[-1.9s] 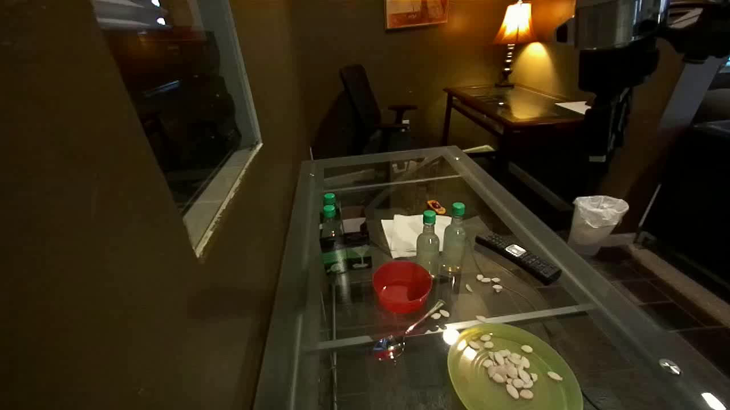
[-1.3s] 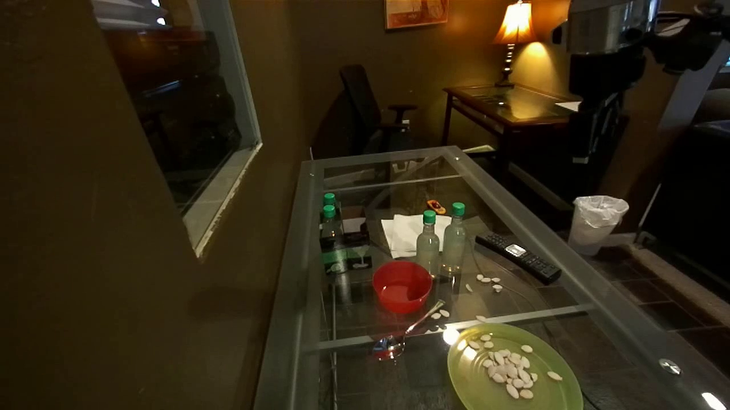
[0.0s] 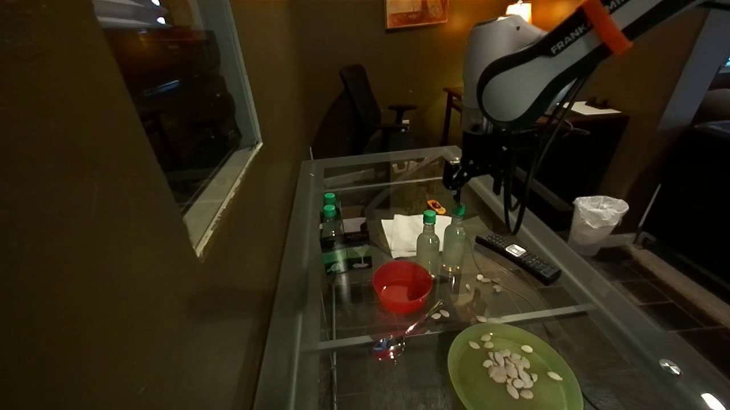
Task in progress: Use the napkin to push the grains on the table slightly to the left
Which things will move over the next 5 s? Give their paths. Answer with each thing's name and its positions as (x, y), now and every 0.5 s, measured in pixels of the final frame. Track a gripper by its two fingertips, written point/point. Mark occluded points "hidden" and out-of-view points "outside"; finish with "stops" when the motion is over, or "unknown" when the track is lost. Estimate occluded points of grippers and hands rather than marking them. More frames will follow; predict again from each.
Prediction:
gripper: (495, 193)/(459, 201) (494, 195)/(457, 202) (474, 209)/(438, 210) (457, 220)/(425, 220) (448, 226)/(421, 224) (444, 229)/(421, 228) (445, 225)/(421, 225) (441, 221)/(420, 219) (440, 232)/(420, 230) (425, 227)/(423, 227) (418, 216)/(415, 215)

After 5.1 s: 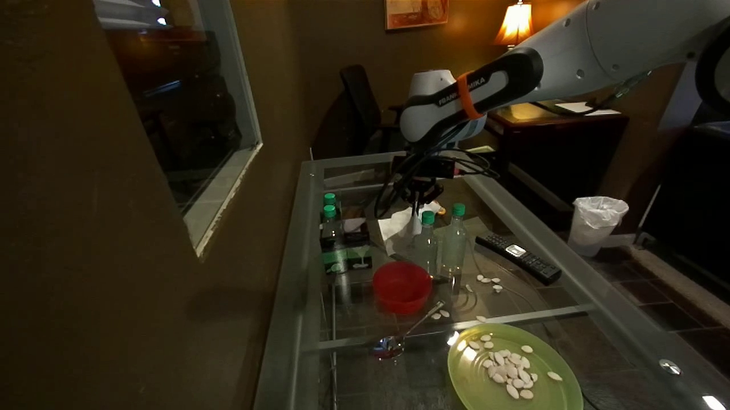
white paper napkin: (412, 227) (433, 219) (455, 211) (477, 214) (491, 231) (493, 233) (509, 252) (521, 269) (519, 278) (519, 285) (513, 284)
gripper: (417, 215)/(415, 214) (414, 197)/(414, 197) (445, 177)/(444, 177) (477, 194)/(476, 194) (488, 208)/(487, 208) (486, 208)/(485, 208) (507, 226)/(506, 226) (522, 247)/(521, 247) (520, 256)/(519, 256) (510, 268)/(509, 269) (502, 271)/(501, 271)

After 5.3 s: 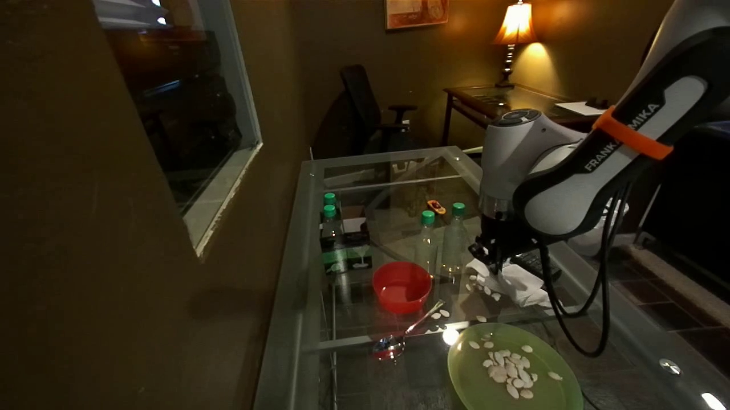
white paper napkin: (509, 282) (500, 283) (493, 296) (485, 306) (478, 311) (469, 316) (452, 326) (440, 332) (428, 337) (423, 325) (425, 293)
loose white seeds: (467, 300) (464, 301) (459, 306) (453, 312) (447, 317) (444, 320) hidden hidden hidden (404, 351) (404, 351)
red plastic bowl: (403, 287) (403, 287) (403, 287) (403, 287) (403, 287) (398, 288) (385, 291) (372, 294) (359, 298) (350, 299) (345, 297)
metal spoon: (404, 334) (404, 334) (404, 334) (404, 334) (403, 334) (396, 340) (377, 355) (364, 367) (351, 379) (345, 384) (347, 382)
green plate with seeds: (514, 375) (514, 375) (514, 375) (515, 377) (517, 380) (515, 383) (512, 390) (512, 393) stops
gripper: (496, 271)/(495, 271) (483, 272)/(482, 273) (470, 283)/(469, 283) (461, 299)/(460, 299) (461, 299)/(460, 299) (446, 308)/(446, 308) (427, 317)/(427, 318) (413, 329)/(413, 329) (407, 340)/(407, 341) (402, 332)/(402, 332) (402, 291)/(402, 291)

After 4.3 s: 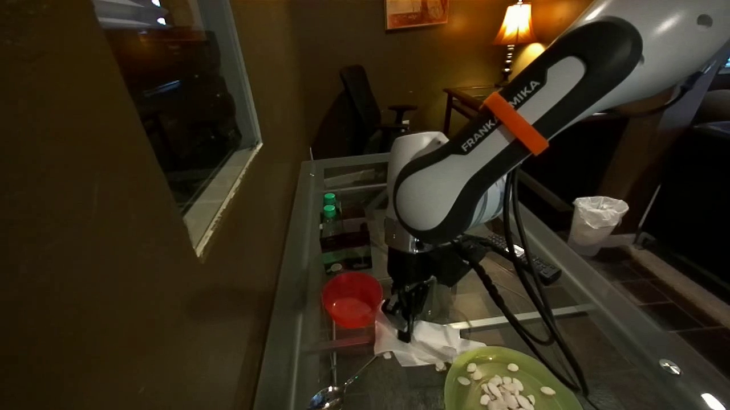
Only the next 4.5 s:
white paper napkin: (422, 339) (424, 308) (427, 276) (436, 232) (439, 218) (447, 179) (461, 163) (466, 188) (466, 221) (465, 233)
gripper: (407, 339)/(406, 340) (399, 313)/(398, 313) (409, 263)/(408, 264) (434, 193)/(433, 194) (435, 198)/(434, 198) (449, 152)/(448, 153) (468, 137)/(467, 137) (472, 173)/(471, 173) (472, 186)/(456, 184) (492, 160)/(452, 166)

